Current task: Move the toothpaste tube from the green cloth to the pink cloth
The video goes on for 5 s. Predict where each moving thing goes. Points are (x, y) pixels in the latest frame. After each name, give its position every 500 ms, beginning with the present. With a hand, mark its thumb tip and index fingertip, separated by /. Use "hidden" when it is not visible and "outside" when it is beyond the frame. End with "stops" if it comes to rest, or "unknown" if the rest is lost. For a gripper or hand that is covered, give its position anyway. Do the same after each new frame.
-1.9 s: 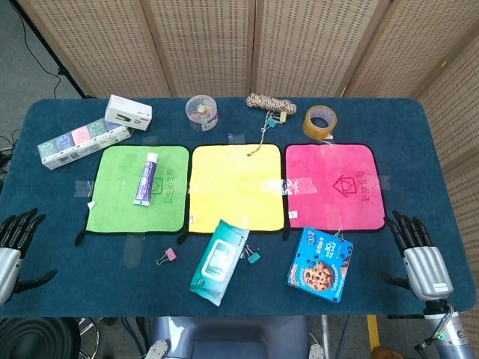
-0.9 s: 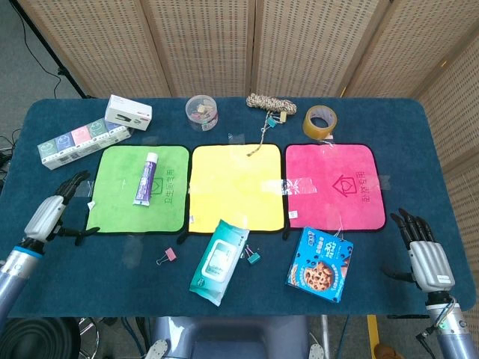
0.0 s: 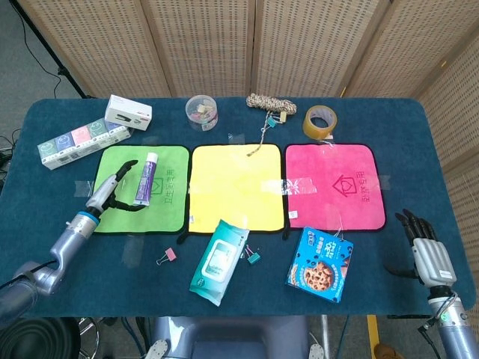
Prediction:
purple toothpaste tube: (146, 179) (149, 180) (162, 182) (173, 183) (179, 185) (189, 188) (206, 190) (221, 191) (237, 194) (243, 196) (243, 196)
left robot hand: (145, 206)/(138, 161) (161, 209)/(156, 165) (175, 210)/(170, 165) (187, 211)/(181, 166) (195, 210)/(189, 166) (206, 213)/(201, 168) (221, 216)/(216, 171) (236, 218)/(232, 172) (252, 222)/(250, 176) (250, 222)/(251, 173) (184, 205)/(187, 153)
right robot hand: (384, 266)/(395, 213) (385, 266)/(396, 214) (383, 267)/(394, 215) (382, 268)/(392, 216) (380, 269)/(390, 217) (379, 269)/(389, 218) (380, 270)/(389, 218) (381, 270)/(390, 218) (382, 270)/(392, 218) (383, 268)/(391, 215) (377, 257)/(380, 203)

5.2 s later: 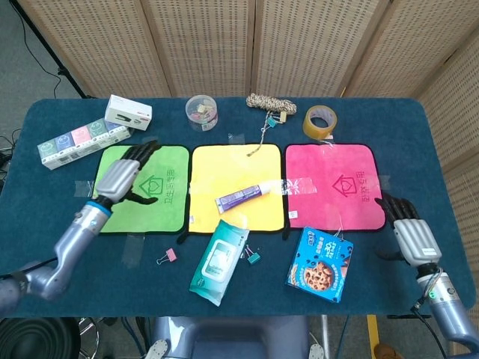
purple toothpaste tube: (243, 196) (243, 196) (243, 196) (243, 196) (244, 196) (254, 193) (277, 190) (305, 188) (326, 189) (335, 191) (335, 191)
left robot hand: (158, 199)/(161, 145) (85, 222)/(81, 162) (63, 236)/(48, 177) (63, 233)/(46, 175) (64, 233)/(48, 175) (66, 234)/(50, 176) (69, 235)/(54, 177) (72, 236)/(59, 178) (74, 237)/(62, 179) (75, 238)/(63, 180) (71, 241)/(60, 184)
right robot hand: (375, 252)/(375, 198) (329, 225)/(312, 177) (263, 219)/(236, 187) (246, 223)/(214, 198) (243, 216)/(220, 201) (247, 209)/(232, 201) (270, 204)/(254, 196) (297, 201)/(280, 193) (318, 201)/(300, 192) (326, 198)/(308, 183) (338, 194)/(322, 164)

